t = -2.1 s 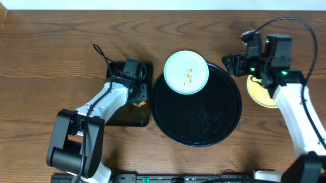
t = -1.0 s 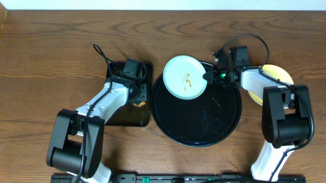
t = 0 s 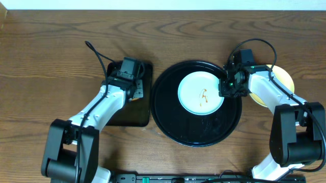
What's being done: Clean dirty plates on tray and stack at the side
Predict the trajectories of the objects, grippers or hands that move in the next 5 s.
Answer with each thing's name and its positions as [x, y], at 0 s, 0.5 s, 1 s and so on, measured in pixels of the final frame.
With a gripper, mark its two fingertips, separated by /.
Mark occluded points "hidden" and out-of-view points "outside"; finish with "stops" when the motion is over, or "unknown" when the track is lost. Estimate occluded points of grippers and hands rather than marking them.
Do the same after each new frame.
pale green plate: [201, 93] [201, 93] [201, 93] [201, 93] [201, 93] [201, 93] [201, 93] [201, 93] [201, 93] [197, 96] [187, 101]
green and orange sponge: [134, 91] hidden hidden hidden [131, 46] [131, 46] [132, 50] [134, 68] [136, 87] [143, 88] [169, 85]
robot's left gripper: [128, 90]/[130, 90] [130, 97]/[131, 97] [126, 78]/[127, 78] [125, 62]/[127, 62] [125, 50]/[126, 50] [124, 50]/[126, 50] [125, 55]/[126, 55] [127, 74]/[128, 74] [130, 89]/[130, 89] [138, 91]/[139, 91] [167, 85]/[168, 85]
robot's right gripper: [223, 92]/[223, 92] [223, 93]/[223, 93] [223, 93]/[223, 93] [223, 93]/[223, 93] [223, 93]/[223, 93] [223, 93]/[223, 93] [223, 93]/[223, 93] [223, 93]/[223, 93] [223, 93]/[223, 93] [220, 95]/[220, 95] [207, 97]/[207, 97]

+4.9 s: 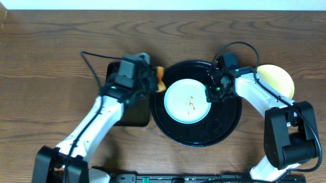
pale green plate: [187, 101] [185, 102] [184, 103] [184, 103] [184, 103] [183, 102] [183, 101] [183, 100] [190, 94] [203, 107] [206, 100]
green and orange sponge: [159, 79] [194, 100] [187, 103] [182, 107] [189, 112] hidden hidden [131, 87] [131, 89] stops
robot's left gripper: [155, 81]/[156, 80] [191, 98]/[192, 98] [177, 97]/[178, 97] [183, 111]/[183, 111] [182, 106]/[183, 106] [164, 89]/[165, 89] [145, 83]/[146, 83] [124, 86]/[126, 86] [124, 88]/[126, 87] stops
robot's right gripper: [209, 97]/[209, 97] [205, 99]/[205, 99] [205, 99]/[205, 99] [205, 99]/[205, 99] [205, 100]/[205, 100] [206, 100]/[206, 100] [204, 100]/[208, 100] [202, 99]/[202, 99] [213, 78]/[213, 78] [225, 99]/[225, 99] [229, 96]/[229, 96]

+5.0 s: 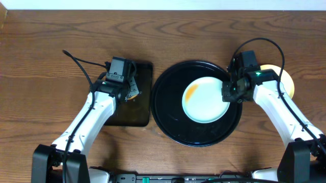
pale green plate: [206, 100] [204, 98] [205, 106] [202, 95] [205, 102] [209, 84] [201, 82] [199, 79] [200, 79] [211, 73] [222, 68]
robot's right gripper: [229, 96]/[229, 96] [227, 94]/[227, 94] [228, 104]/[228, 104] [225, 86]/[225, 86] [228, 101]/[228, 101] [234, 79]/[234, 79] [220, 71]/[220, 71] [214, 67]/[214, 67] [216, 67]/[216, 67] [218, 66]/[218, 66] [228, 63]/[228, 63]

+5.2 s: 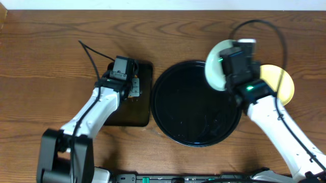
pale green plate: [226, 66] [251, 78] [273, 88] [270, 86] stops
robot's left gripper: [126, 87]/[128, 87] [123, 92]/[133, 93] [114, 89]/[131, 90] [101, 103]/[121, 99] [100, 115]/[122, 111] [94, 116]/[117, 113] stops
robot's right gripper: [249, 62]/[249, 62] [297, 78]/[297, 78] [287, 87]/[295, 92] [243, 79]/[263, 86] [242, 98]/[265, 104] [248, 103]/[276, 108] [247, 112]/[275, 118] [246, 115]/[274, 120] [248, 104]/[277, 107] [246, 99]/[276, 98] [239, 105]/[268, 103]

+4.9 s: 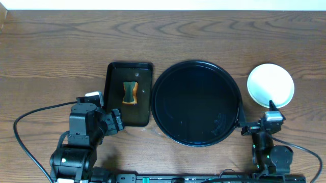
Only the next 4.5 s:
robot's left gripper: [94, 116]/[117, 113] [94, 116]/[117, 113] [94, 116]/[117, 113] [94, 118]/[117, 114] [90, 116]/[112, 111] [87, 104]/[111, 102] [89, 106]/[112, 105] stops

